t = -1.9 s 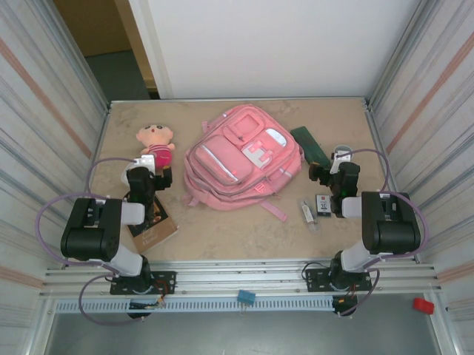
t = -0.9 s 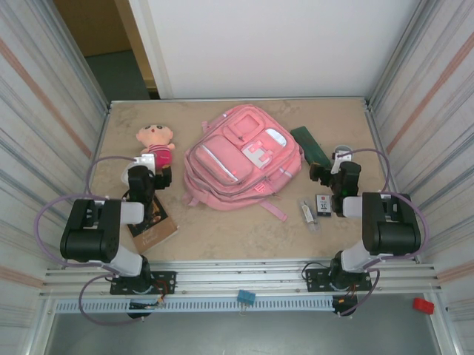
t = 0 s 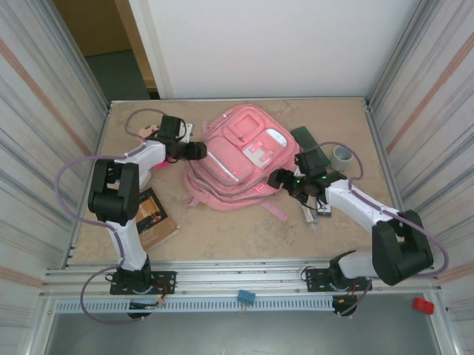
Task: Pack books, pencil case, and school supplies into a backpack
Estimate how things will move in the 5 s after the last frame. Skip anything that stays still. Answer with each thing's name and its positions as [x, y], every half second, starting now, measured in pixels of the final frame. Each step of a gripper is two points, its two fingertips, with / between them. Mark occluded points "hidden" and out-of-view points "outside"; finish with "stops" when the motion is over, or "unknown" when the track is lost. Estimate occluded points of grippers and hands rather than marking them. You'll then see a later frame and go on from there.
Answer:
pink backpack: [241, 158] [247, 169] [231, 177] [234, 183] [236, 189] [237, 192] [236, 192] [236, 189] [232, 188] [226, 189] [226, 186]
dark green pencil case: [310, 148] [323, 143] stops
robot's left gripper: [191, 151]/[205, 151] [209, 185]/[224, 188] [205, 203]/[223, 208] [194, 164]/[211, 165] [201, 192]/[217, 195] [209, 174]/[224, 188] [235, 201]/[236, 223] [241, 210]/[241, 212] [224, 185]/[224, 186] [215, 183]/[215, 184] [213, 176]/[213, 178]
robot's right gripper: [271, 182]/[289, 191] [261, 176]/[278, 184] [253, 168]/[271, 176] [260, 163]/[275, 171] [253, 186]/[269, 192] [271, 171]/[289, 179] [275, 183]/[292, 190] [276, 187]/[293, 192] [281, 181]/[295, 185] [272, 184]/[278, 185] [274, 185]/[277, 186]

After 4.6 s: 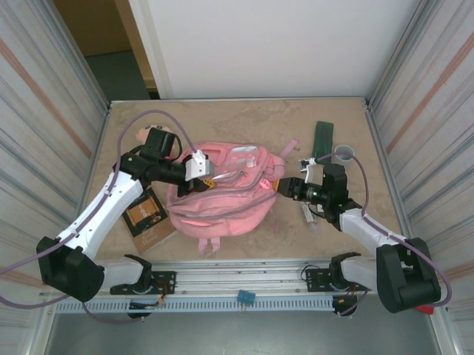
pink backpack: [224, 189] [226, 186] [226, 185] [222, 180] [221, 179] [221, 181] [221, 183] [221, 182] [220, 181] [218, 175] [215, 173]
robot's left gripper: [214, 182]/[214, 183] [213, 175]/[214, 176] [214, 172]/[214, 173] [211, 168]/[211, 169] [209, 167]/[209, 168] [209, 170]/[209, 171] [208, 170]/[208, 171] [207, 168]/[207, 169] [206, 164]/[206, 165] [204, 159]/[204, 160] [209, 164]/[210, 165]
robot's right gripper: [273, 184]/[277, 185] [274, 186]/[277, 186] [274, 189]/[276, 190] [271, 195]/[273, 196] [275, 185]/[281, 189] [271, 173]/[276, 176] [271, 175]/[273, 176] [271, 176]/[273, 177] [271, 181]/[271, 181] [266, 183]/[267, 183] [252, 189]/[252, 189]

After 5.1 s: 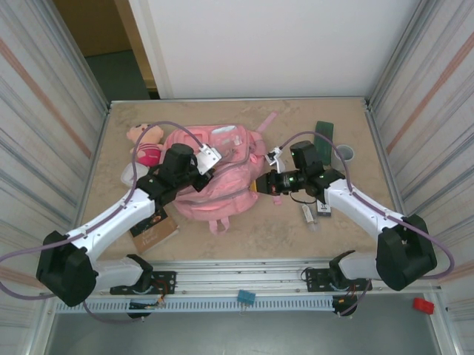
pink backpack: [214, 172] [214, 170] [219, 172] [220, 175] [215, 175] [211, 174] [209, 175] [212, 174] [218, 172] [224, 170] [230, 170]
robot's left gripper: [209, 163]/[210, 163] [221, 165]/[221, 166] [219, 167]/[220, 168] [224, 165]/[229, 174] [221, 195]/[234, 199] [230, 211]/[242, 209] [227, 207]/[234, 205] [231, 207]/[231, 207] [217, 208]/[218, 208] [226, 204]/[226, 204] [195, 190]/[195, 190]
robot's right gripper: [251, 188]/[251, 188] [232, 191]/[236, 192] [248, 179]/[258, 189] [247, 177]/[248, 177] [239, 180]/[239, 181] [230, 178]/[230, 179] [226, 181]/[227, 182] [229, 184]/[230, 184] [246, 169]/[250, 173] [233, 176]/[233, 176] [247, 145]/[247, 145]

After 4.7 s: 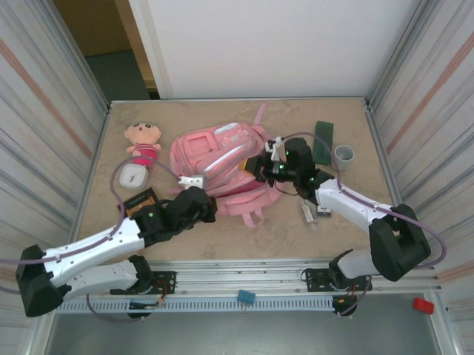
pink backpack: [226, 169] [233, 171] [232, 169] [233, 170] [234, 169] [233, 164] [232, 159] [229, 160] [228, 160] [234, 161] [245, 163]
robot's left gripper: [213, 201]/[213, 201] [187, 180]/[188, 180] [197, 179]/[198, 179] [196, 185]/[196, 185] [193, 176]/[194, 176] [185, 169]/[201, 169] [175, 175]/[191, 170] [168, 193]/[183, 183] [165, 197]/[180, 186] [169, 194]/[183, 184] [190, 192]/[202, 185]
robot's right gripper: [240, 167]/[241, 168] [245, 142]/[246, 143] [244, 145]/[248, 153] [237, 157]/[238, 158] [244, 137]/[245, 138] [246, 138]/[247, 139] [237, 146]/[242, 152] [240, 185]/[253, 194] [239, 175]/[251, 182] [237, 173]/[247, 179] [249, 176]/[257, 184]

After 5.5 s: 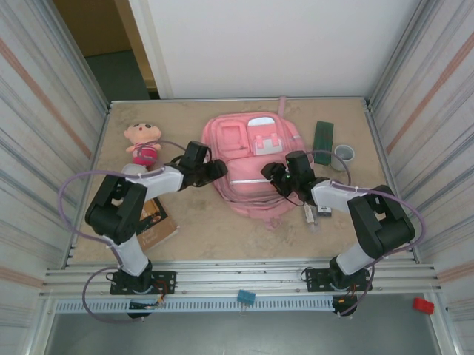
brown and black book: [148, 220] [148, 220] [149, 220] [159, 218] [180, 215] [180, 215] [187, 205] [189, 203] [189, 201] [190, 199] [190, 197]
robot's left gripper: [213, 175]/[225, 169] [197, 171]/[213, 163] [158, 214]/[176, 201] [183, 210]/[201, 201] [187, 202]/[205, 192] [161, 214]/[178, 201] [174, 193]/[191, 184] [162, 189]/[178, 178] [165, 215]/[177, 204] [170, 222]/[180, 211] [177, 216]/[187, 206]
robot's right gripper: [263, 173]/[271, 182] [258, 163]/[269, 170] [239, 181]/[252, 184] [238, 186]/[250, 187] [236, 188]/[249, 189] [225, 188]/[238, 189] [224, 189]/[238, 189] [208, 196]/[223, 195] [202, 207]/[215, 206] [208, 208]/[214, 208] [210, 206]/[215, 206]

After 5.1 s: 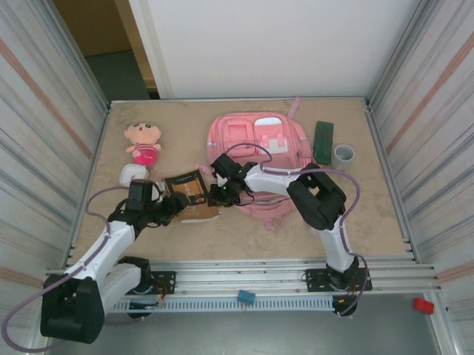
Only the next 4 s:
brown and black book: [190, 197] [192, 195] [193, 178] [205, 163] [225, 153] [232, 155] [236, 153] [240, 154] [244, 179]
robot's left gripper: [179, 211]/[189, 202] [186, 209]/[190, 205] [187, 194]/[190, 193] [198, 183]/[200, 183] [215, 177]/[216, 178] [221, 178]/[221, 179] [223, 176]/[224, 177] [224, 173]/[226, 176] [207, 179]/[217, 193]
robot's right gripper: [210, 206]/[215, 206] [208, 205]/[215, 206] [208, 191]/[218, 193] [239, 176]/[250, 176] [257, 170]/[270, 169] [243, 169]/[253, 168] [246, 174]/[249, 170] [248, 171]/[249, 170] [263, 186]/[265, 183]

